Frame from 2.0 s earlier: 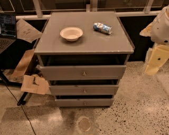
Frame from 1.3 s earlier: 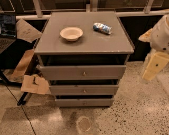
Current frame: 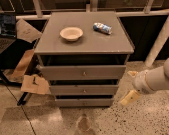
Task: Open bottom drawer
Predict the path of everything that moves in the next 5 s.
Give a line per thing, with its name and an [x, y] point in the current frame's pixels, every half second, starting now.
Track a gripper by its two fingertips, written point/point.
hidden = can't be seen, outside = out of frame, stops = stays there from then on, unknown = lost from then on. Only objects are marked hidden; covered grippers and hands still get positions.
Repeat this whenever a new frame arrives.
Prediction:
robot gripper with yellow fingers: [128, 73]/[121, 104] [122, 80]/[114, 109] [119, 84]/[112, 112] [118, 93]/[110, 120] [115, 100]/[106, 124] [111, 104]/[102, 125] [108, 102]/[98, 122] [106, 104]/[99, 119] [105, 107]/[100, 116] [103, 110]/[101, 113] [102, 110]/[102, 112]

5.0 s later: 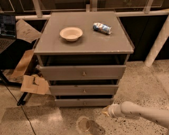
robot gripper with yellow fingers: [102, 110]/[102, 112] [103, 108]/[103, 110] [104, 106]/[103, 108] [102, 101]/[101, 102] [102, 99]/[101, 100] [102, 98]/[102, 100] [103, 98]/[102, 99] [104, 97]/[103, 98] [104, 96]/[103, 97] stops

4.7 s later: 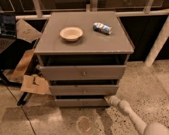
grey wooden drawer with knob: [84, 101] [84, 101] [84, 102] [84, 102] [84, 104] [84, 106] stops
robot gripper with yellow fingers: [105, 95]/[104, 97] [105, 95]/[104, 97] [105, 95]/[104, 97] [107, 95]/[104, 98] [108, 94]/[102, 101] [109, 93]/[99, 105] [108, 94]/[100, 103] [106, 96]/[102, 99] [104, 98]/[103, 99] [104, 100]/[103, 102] [104, 102]/[103, 104]

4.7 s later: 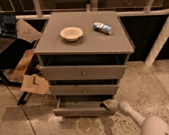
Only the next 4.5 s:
grey wooden drawer with knob: [84, 106] [84, 107] [84, 108] [84, 109] [84, 109] [85, 110] [85, 111] [85, 112] stops
robot gripper with yellow fingers: [104, 101]/[103, 102] [104, 103]/[104, 104] [105, 105]/[104, 107] [105, 107]/[105, 108] [106, 108]/[105, 110] [106, 109]/[105, 111] [107, 109]/[104, 114] [108, 109]/[102, 117] [108, 108]/[101, 119] [107, 101]/[97, 116]

